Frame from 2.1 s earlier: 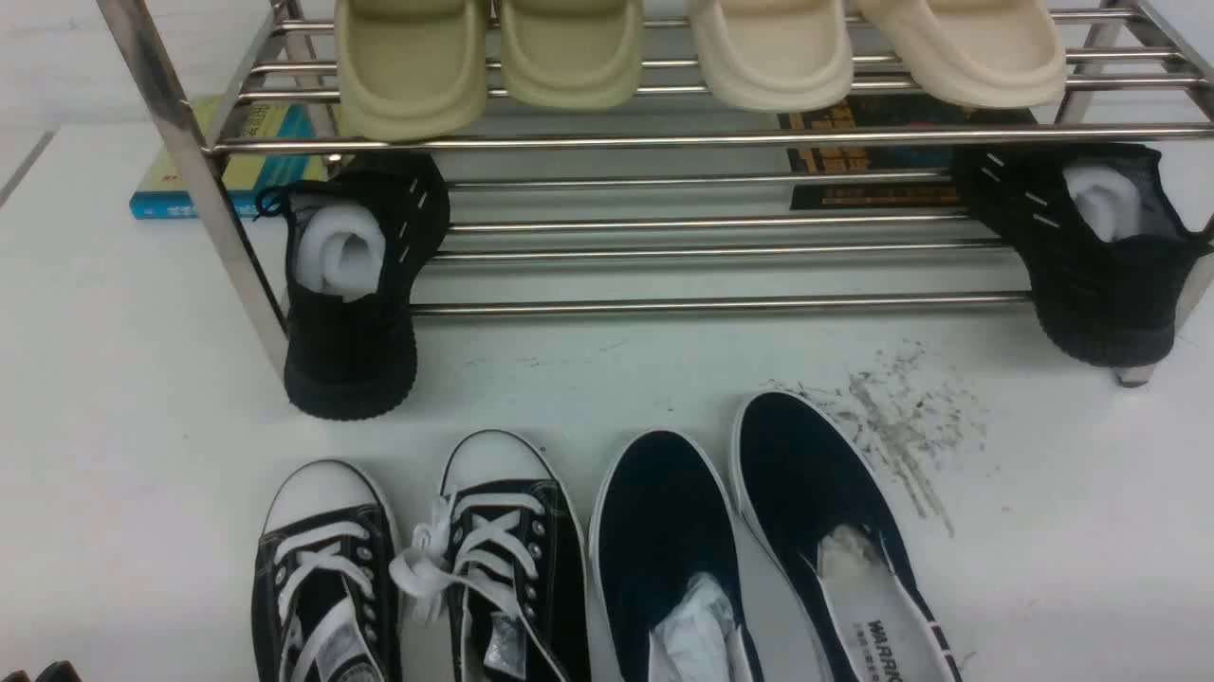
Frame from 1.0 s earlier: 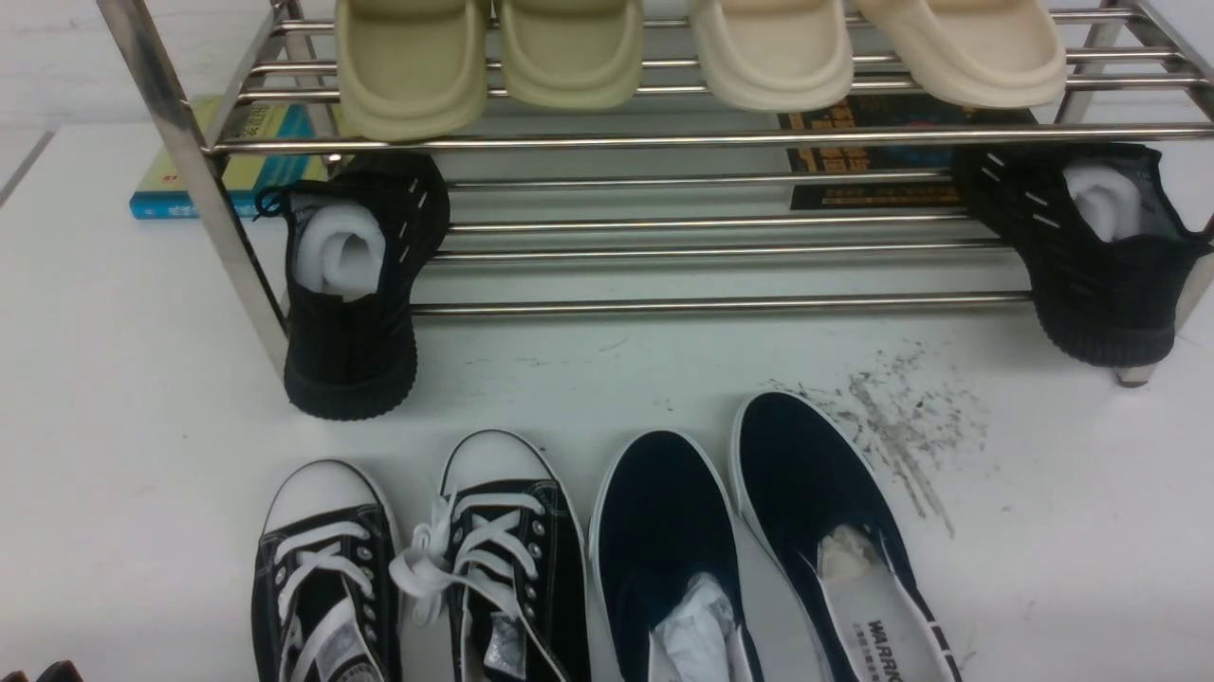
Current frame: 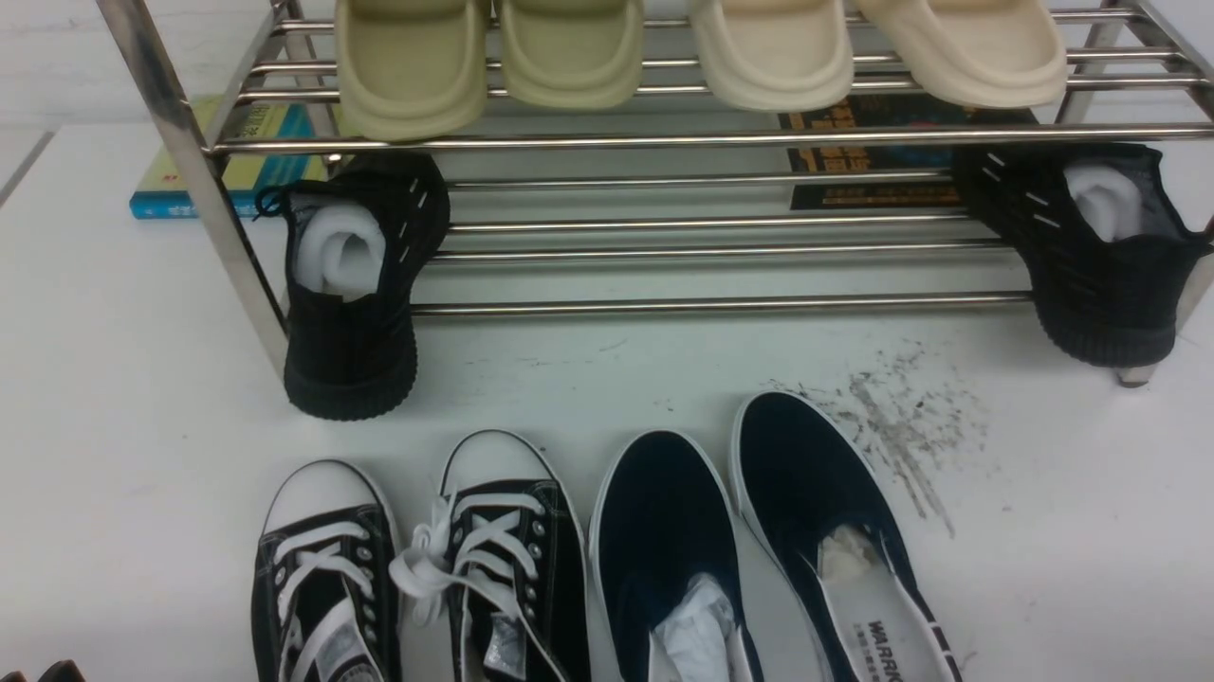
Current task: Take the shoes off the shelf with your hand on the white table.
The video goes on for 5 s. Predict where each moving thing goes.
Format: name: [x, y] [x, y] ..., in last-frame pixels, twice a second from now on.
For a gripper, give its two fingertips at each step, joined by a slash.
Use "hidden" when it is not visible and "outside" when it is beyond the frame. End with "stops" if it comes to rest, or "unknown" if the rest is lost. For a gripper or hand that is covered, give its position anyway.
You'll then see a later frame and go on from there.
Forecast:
black knit sneaker: [1085, 244] [1085, 244] [1085, 244] [1085, 244] [1085, 244] [1085, 244] [1087, 252] [1112, 264] [1153, 357] [1168, 468] [1142, 515]
robot's right gripper: outside outside [1169, 469]/[1176, 470] [1112, 266]/[1167, 258] [1078, 269]/[1139, 259] [1068, 200]/[1125, 195] [1020, 260]/[1070, 246] [1078, 271]/[1080, 270] outside outside [1179, 573]/[1205, 569]

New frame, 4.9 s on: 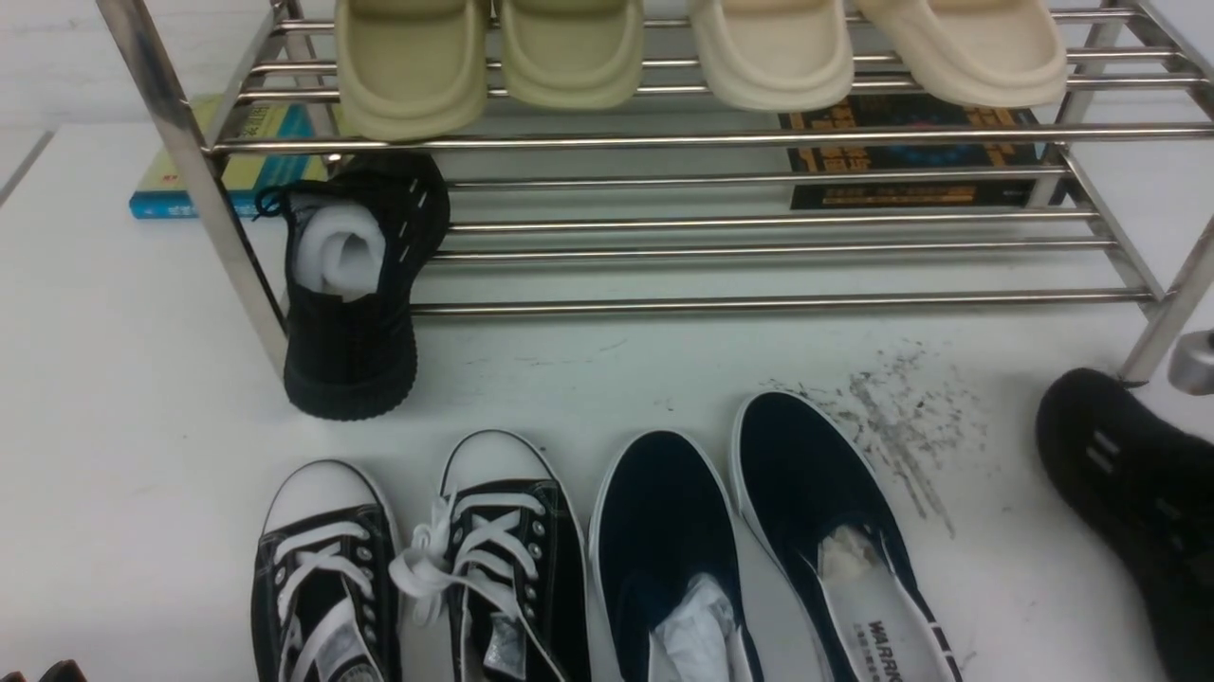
black knit sneaker: [358, 280] [358, 280] [358, 280] [358, 280] [358, 280] [358, 280] [358, 280] [357, 292] [429, 352] [756, 433] [1014, 533]
robot's left gripper: outside outside outside/[143, 659] [42, 551]/[42, 551] [201, 358]/[225, 347] [346, 279]/[423, 272] [335, 266]/[406, 271] [384, 293]/[389, 293] [449, 303]/[451, 303] [789, 356]/[792, 355] [1063, 507]/[1068, 506]
robot's right gripper: [1190, 569]/[1206, 567] [1141, 569]/outside outside outside outside outside outside outside outside outside outside

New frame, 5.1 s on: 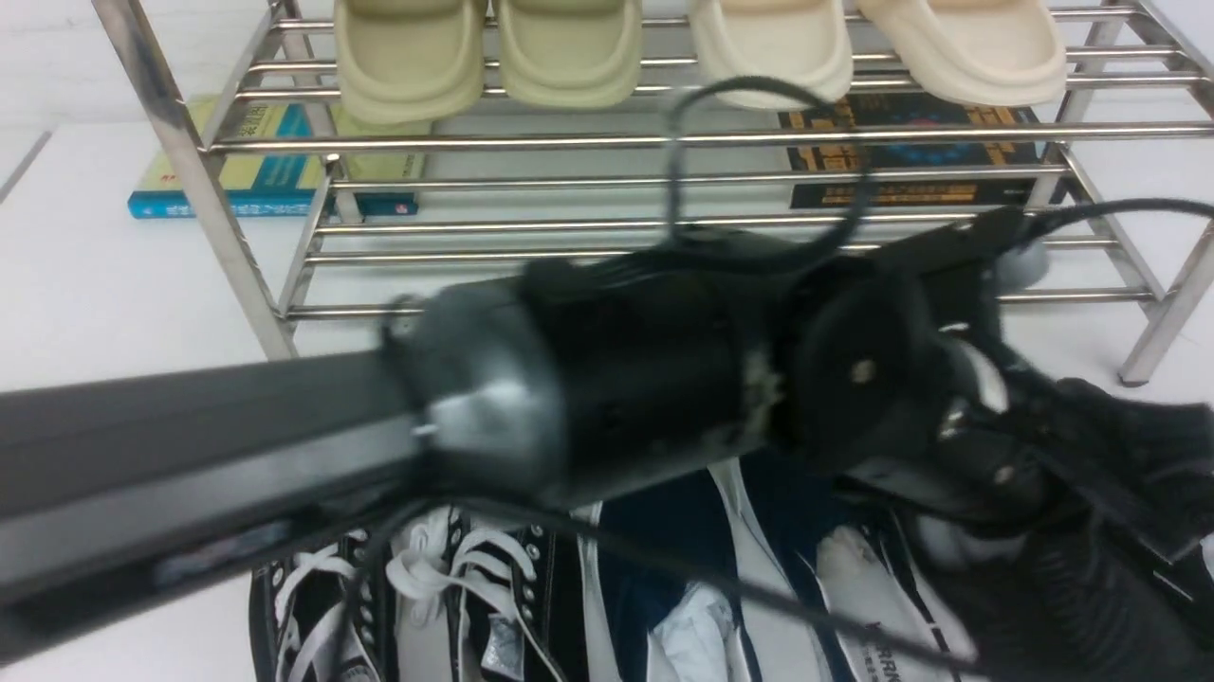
black knit sneaker: [1058, 553] [1047, 546] [989, 478] [997, 502] [1000, 514] stops
robot's left gripper: [1092, 504]/[1097, 503] [1112, 512]/[1119, 512] [995, 409]/[1002, 409] [1064, 466]/[1080, 466] [1043, 453]/[1126, 449] [991, 297]/[1092, 294] [619, 172]/[620, 173] [262, 290]/[264, 291] [286, 319]/[288, 319] [288, 312]/[292, 313] [261, 348]/[268, 348]

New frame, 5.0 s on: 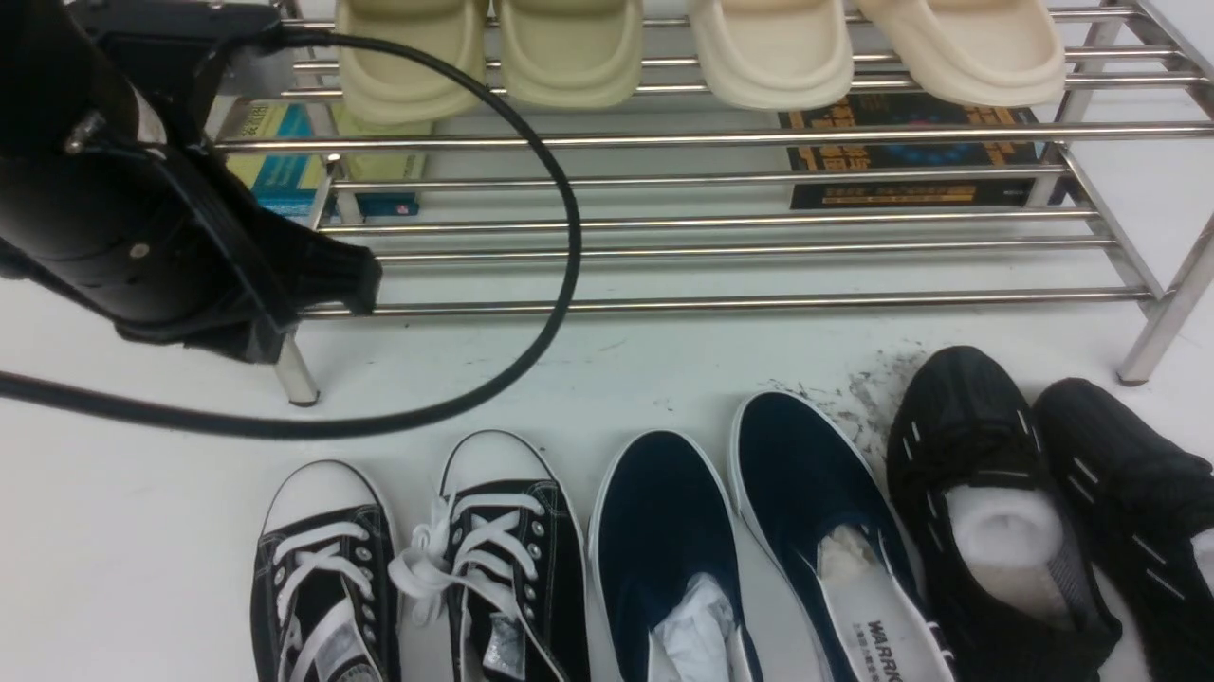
robot's left gripper: [266, 341]/[272, 342] [102, 302]/[111, 303] outside [133, 640]/[142, 639] [89, 660]/[102, 660] outside outside outside outside outside outside

